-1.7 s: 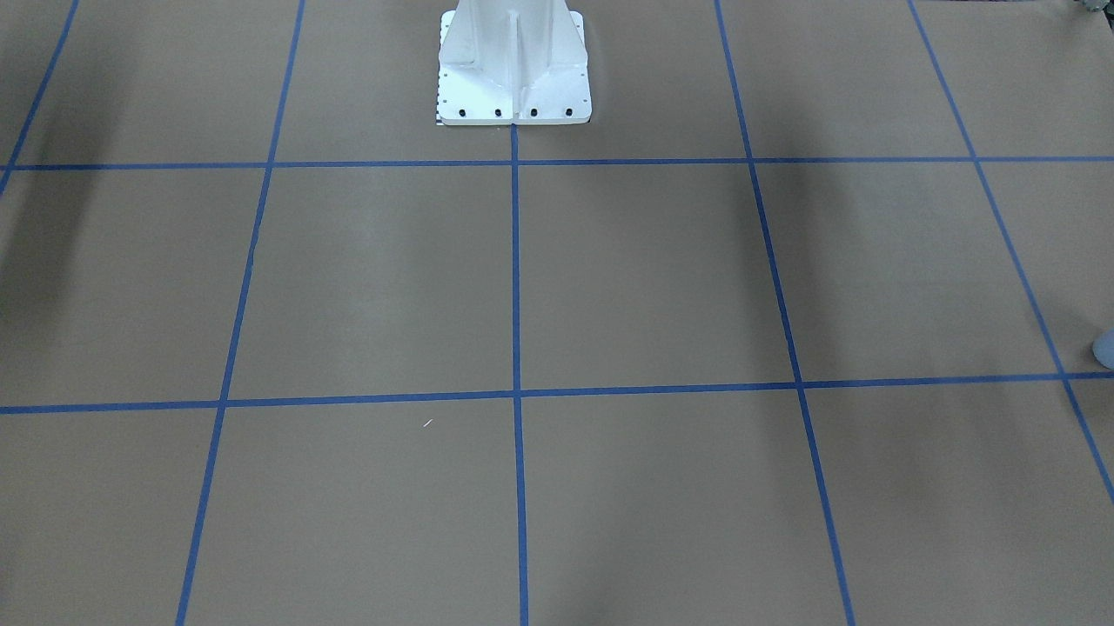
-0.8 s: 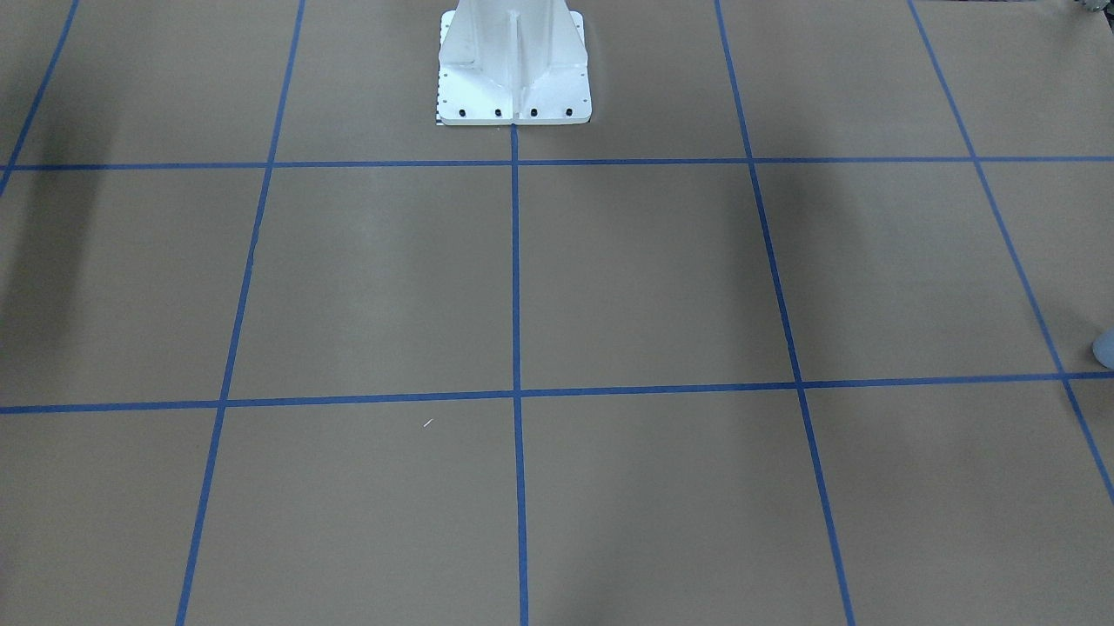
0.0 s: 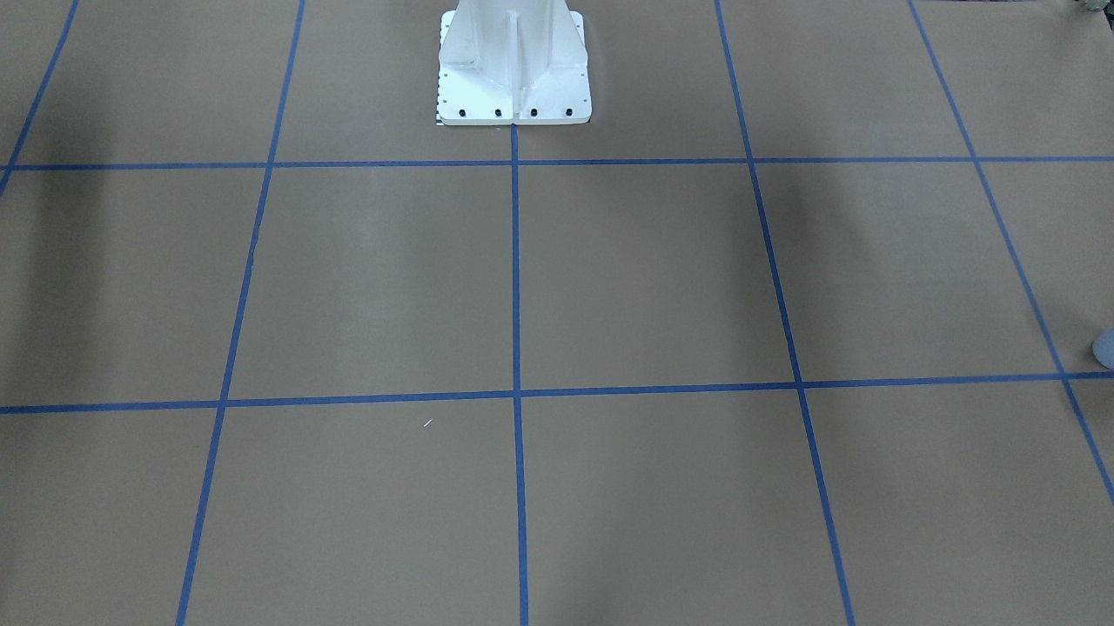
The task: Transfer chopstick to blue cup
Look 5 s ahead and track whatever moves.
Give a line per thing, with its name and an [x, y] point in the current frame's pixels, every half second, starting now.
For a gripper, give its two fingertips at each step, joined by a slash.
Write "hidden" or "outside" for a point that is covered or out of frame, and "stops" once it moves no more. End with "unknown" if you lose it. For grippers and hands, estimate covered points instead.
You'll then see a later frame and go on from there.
blue cup: [1111, 346] [1111, 346] [1111, 346] [1111, 346] [1111, 346] [1111, 346] [1107, 341] [1101, 333] [1059, 322] [880, 301] [702, 279]

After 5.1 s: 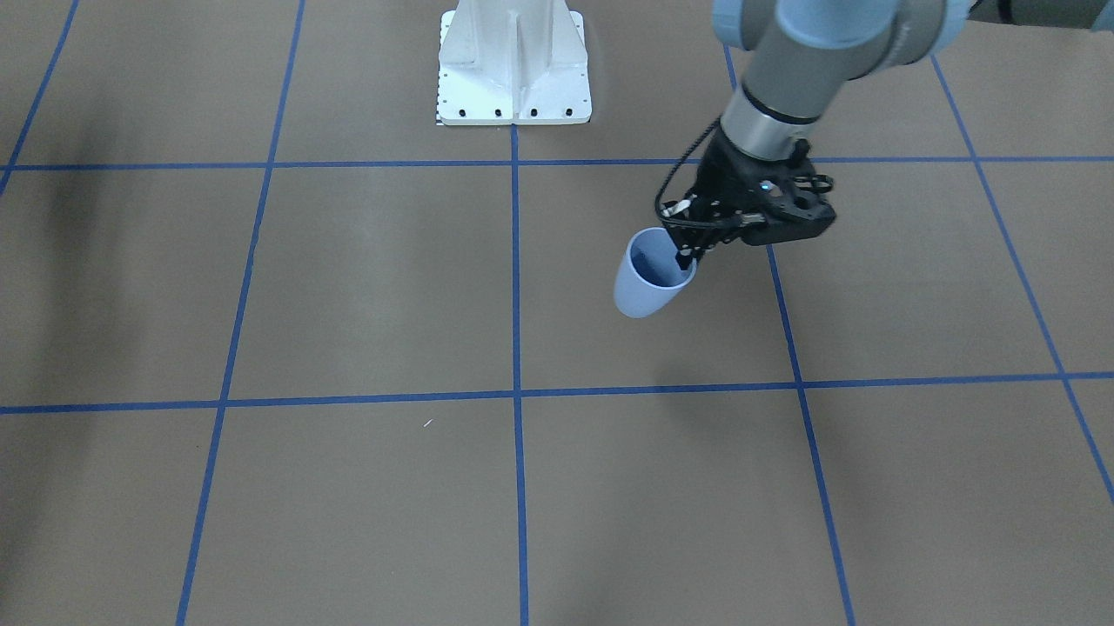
blue cup: [651, 273] [597, 277] [542, 281] [501, 284] stops
right gripper: [681, 266]/[691, 264] [624, 269]/[633, 267] [567, 271]/[576, 271] [524, 274]/[533, 274] [530, 276]/[543, 275] [518, 267]/[571, 265] [512, 263]/[587, 259] outside outside outside outside

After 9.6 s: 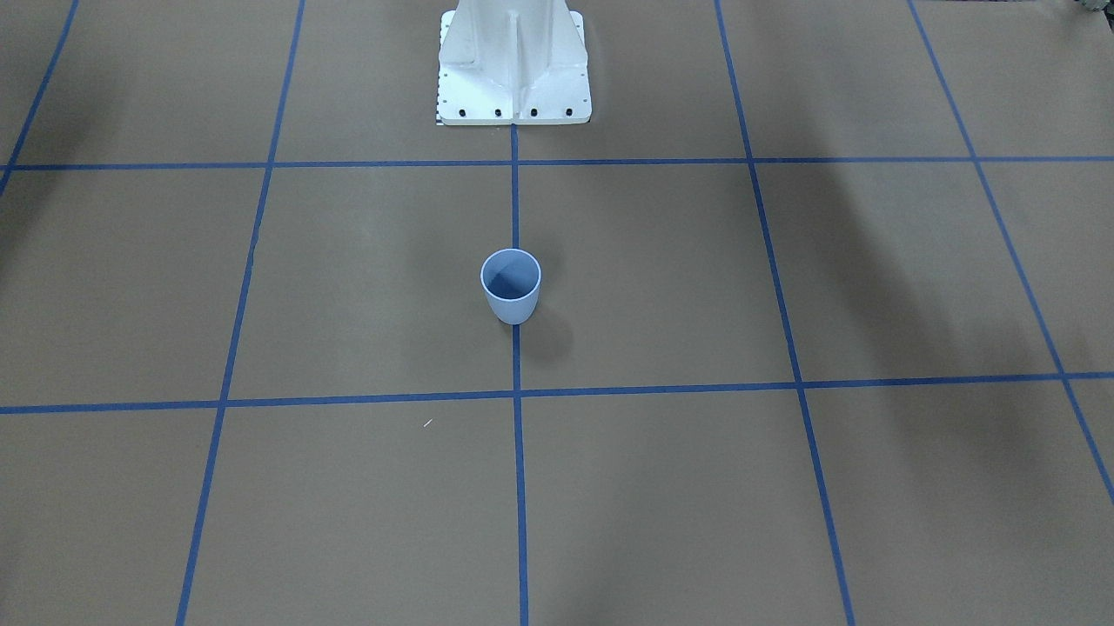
pink chopstick: hidden hidden hidden hidden hidden hidden hidden hidden [37, 326] [178, 274] [293, 244]
left gripper: outside outside outside outside outside outside outside outside outside [143, 226]/[151, 212] [200, 218]/[209, 204]

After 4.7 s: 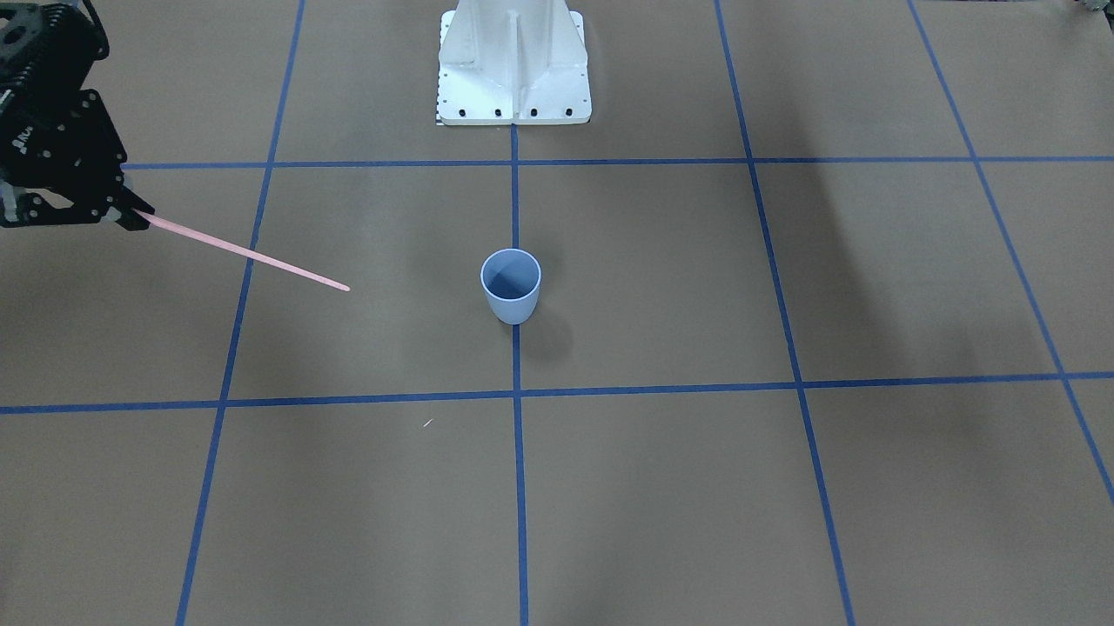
pink chopstick: [242, 250] [335, 239] [405, 232] [430, 234] [455, 236] [475, 238] [486, 241] [480, 251] stops
left gripper: [143, 226]/[151, 212] [248, 211]/[257, 198] [330, 201]/[339, 187] [364, 198]/[372, 186] [397, 196]/[406, 185] [422, 195]/[430, 186] [438, 197]/[445, 187] [444, 198]/[450, 183] [443, 201]/[448, 182] [439, 203]/[442, 184] outside

